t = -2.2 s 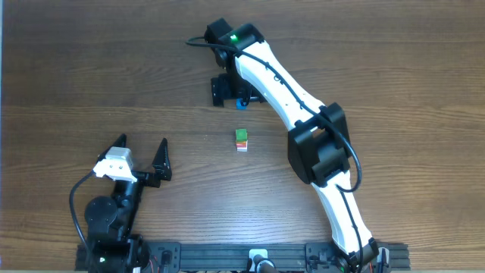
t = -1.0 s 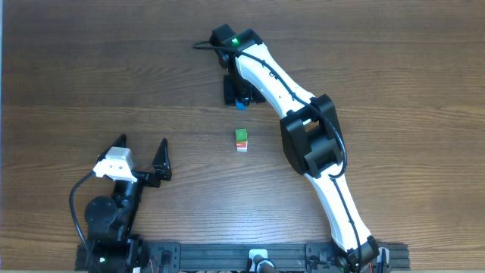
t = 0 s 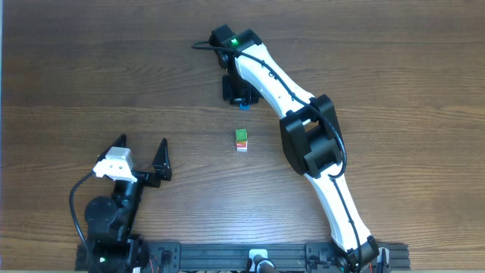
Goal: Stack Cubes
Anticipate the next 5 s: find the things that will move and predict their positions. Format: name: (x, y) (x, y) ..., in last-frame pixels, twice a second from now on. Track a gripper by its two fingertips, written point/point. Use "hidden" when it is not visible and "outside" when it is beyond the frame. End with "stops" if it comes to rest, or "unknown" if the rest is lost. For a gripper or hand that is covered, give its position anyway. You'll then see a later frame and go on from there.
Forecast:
blue cube: (245, 105) (244, 102) (243, 92) (242, 106) (241, 123) (241, 129) stops
robot's right gripper: (241, 103)/(249, 103) (243, 103)/(247, 103) (243, 91)/(245, 91) (242, 102)/(245, 102) (238, 123)/(241, 123) (241, 129)/(244, 129) (241, 131)/(244, 131) (241, 132)/(244, 132) stops

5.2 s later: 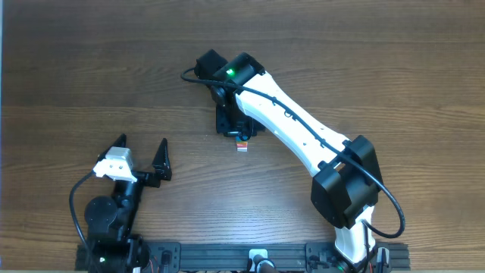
robot's right gripper: (238, 134)/(245, 134) (237, 133)/(245, 133) (236, 133)/(245, 133) (234, 133)/(247, 133) (220, 125)/(254, 123) (266, 75)/(302, 76) (339, 50)/(378, 57) (348, 82)/(391, 86) (331, 122)/(374, 120) (338, 128)/(381, 129) (338, 129)/(380, 129)

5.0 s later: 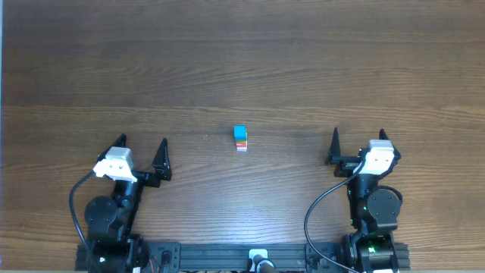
robot's right gripper: (338, 129)/(380, 129) (342, 135)/(384, 137) stops

